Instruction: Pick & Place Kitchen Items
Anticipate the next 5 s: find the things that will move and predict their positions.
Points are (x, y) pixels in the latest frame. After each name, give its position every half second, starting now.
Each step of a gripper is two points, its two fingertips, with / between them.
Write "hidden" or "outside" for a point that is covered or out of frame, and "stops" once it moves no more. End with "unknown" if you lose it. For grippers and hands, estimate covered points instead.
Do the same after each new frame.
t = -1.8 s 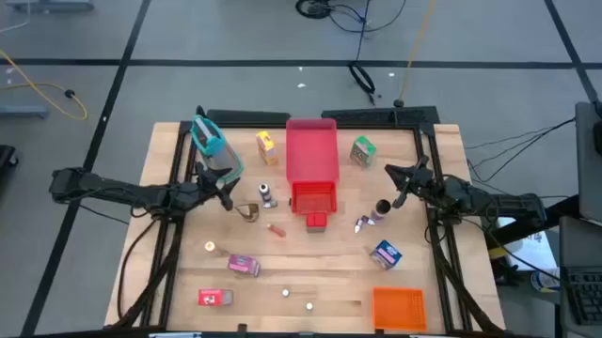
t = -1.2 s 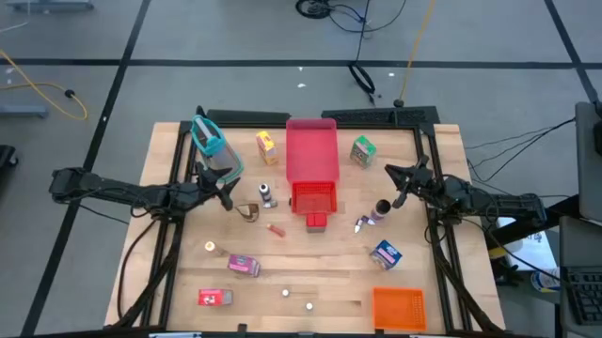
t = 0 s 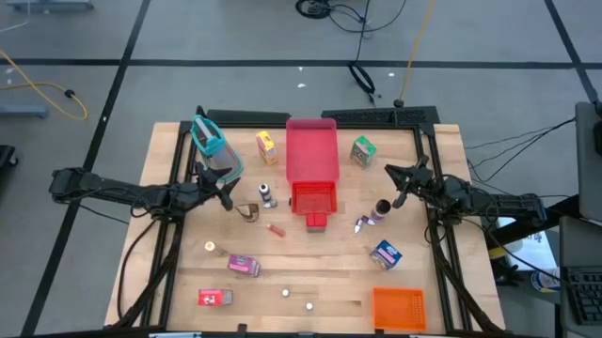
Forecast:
green carton: (363, 151) (363, 151) (363, 151) (363, 151) (363, 151) (363, 151) (363, 151) (363, 151) (361, 151) (351, 138) (342, 126)
robot's right gripper: (382, 171)/(383, 170) (382, 170)/(383, 168) (382, 169)/(384, 167) (378, 168)/(387, 160) (374, 166)/(387, 157) (368, 163)/(381, 154) (367, 158)/(380, 150) (359, 153)/(372, 145) (360, 150)/(365, 146) (352, 137)/(356, 134) (345, 119)/(348, 116)

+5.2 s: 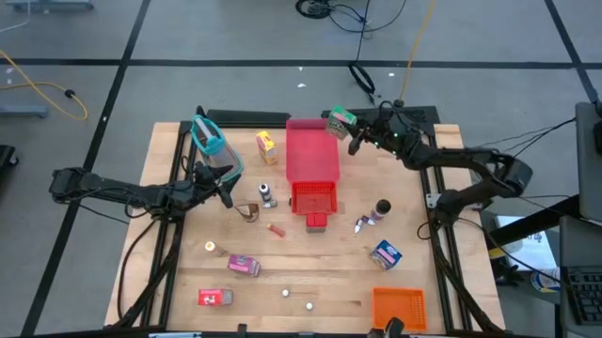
green carton: (340, 123) (321, 123) (321, 125) (322, 124) (322, 124) (323, 124) (324, 126) (325, 128) (324, 130) stops
robot's left gripper: (234, 167)/(241, 175) (234, 166)/(241, 174) (234, 166)/(241, 174) (233, 164)/(240, 172) (233, 164)/(240, 172) (233, 164)/(240, 172) (233, 164)/(240, 172) (233, 164)/(240, 172) (234, 163)/(241, 171) (250, 152)/(256, 164) (260, 138)/(261, 151)
robot's right gripper: (340, 119)/(343, 116) (320, 121)/(322, 117) (320, 120)/(322, 117) (322, 118)/(325, 114) (322, 118)/(328, 110) (322, 120)/(327, 111) (324, 117)/(331, 108) (322, 116)/(331, 104) (316, 123)/(325, 110) (311, 135)/(318, 122) (312, 141)/(318, 126)

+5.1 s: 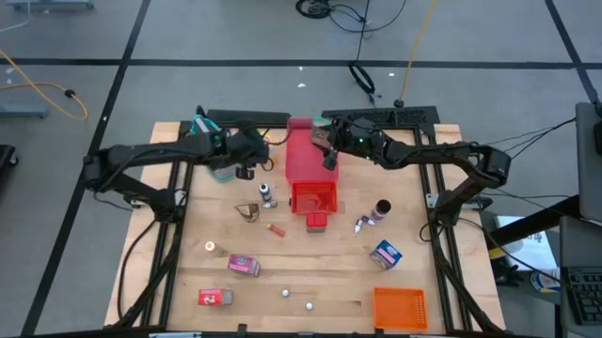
yellow box: (267, 147) hidden hidden hidden (267, 147) (267, 147) (268, 148) (278, 144) (289, 140) (299, 136) (300, 129)
robot's left gripper: (261, 138)/(260, 150) (265, 137)/(259, 148) (267, 135)/(260, 145) (271, 136)/(264, 145) (271, 140)/(264, 150) (267, 144)/(265, 147) (265, 144)/(265, 144) (272, 127)/(272, 127) (290, 129)/(290, 130) (291, 133)/(291, 134) (291, 124)/(291, 125)
robot's right gripper: (313, 141)/(319, 127) (314, 143)/(320, 128) (314, 143)/(320, 128) (314, 143)/(320, 128) (314, 143)/(319, 128) (314, 143)/(319, 128) (314, 143)/(320, 129) (313, 150)/(318, 135) (308, 164)/(312, 148) (308, 166)/(312, 150) (306, 176)/(310, 160)

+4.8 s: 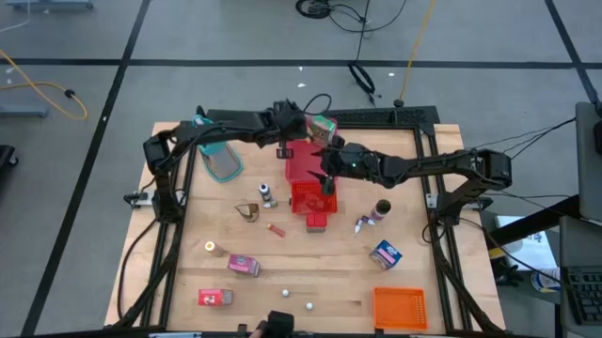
robot's left gripper: (292, 127)/(292, 128) (291, 123)/(291, 127) (292, 115)/(293, 124) (289, 113)/(292, 123) (281, 141)/(283, 152) (271, 174)/(274, 185) (263, 181)/(266, 192) (264, 183)/(267, 193) (262, 179)/(266, 190) (262, 180)/(265, 190) (263, 185)/(266, 195)
robot's right gripper: (308, 170)/(311, 155) (305, 179)/(308, 163) (306, 179)/(308, 164) (306, 180)/(309, 164) (305, 190)/(307, 173) (305, 198)/(306, 181) (304, 205)/(305, 188) stops

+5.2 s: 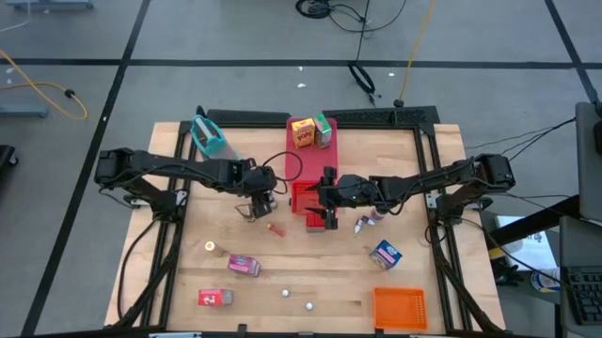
small dark bottle with white top: hidden hidden hidden hidden (287, 192) (296, 194) (297, 196) (298, 197) (303, 202) (322, 218) (350, 245)
robot's left gripper: (266, 185)/(269, 195) (268, 185)/(271, 195) (268, 189)/(270, 194) (269, 186)/(271, 191) (289, 187)/(291, 193) (295, 187)/(297, 193) (300, 192)/(302, 198) (302, 191)/(303, 197) (295, 184)/(299, 199) (282, 181)/(287, 195) (282, 193)/(287, 208)
robot's right gripper: (305, 207)/(305, 190) (305, 207)/(306, 190) (305, 207)/(306, 190) (306, 207)/(306, 191) (302, 209)/(303, 193) (300, 207)/(302, 190) (298, 204)/(300, 188) (299, 200)/(300, 193) (304, 203)/(304, 197) (319, 227)/(319, 220) (347, 248)/(347, 241)

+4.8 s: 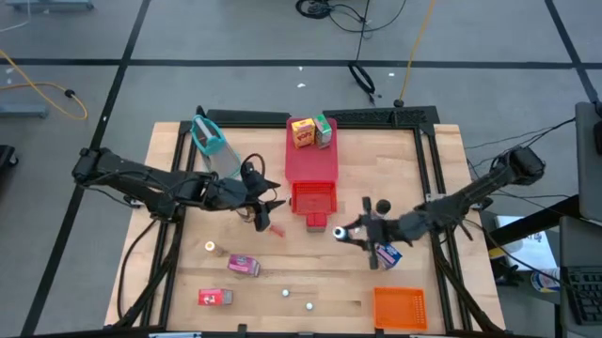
small dark bottle with white top: (340, 234) (364, 262) (380, 280) (383, 281) (384, 281) (382, 284) (380, 286) (380, 289) (382, 293) stops
robot's left gripper: (282, 187)/(286, 201) (288, 207)/(292, 223) (297, 227)/(300, 243) stops
robot's right gripper: (337, 239)/(337, 232) (364, 268)/(363, 261) (378, 287)/(378, 279) (377, 285)/(378, 278) (380, 285)/(380, 278) (379, 290)/(378, 283) (377, 295)/(376, 287) (377, 297)/(376, 287) (378, 301)/(376, 288) (379, 302)/(376, 288) (383, 297)/(380, 282)

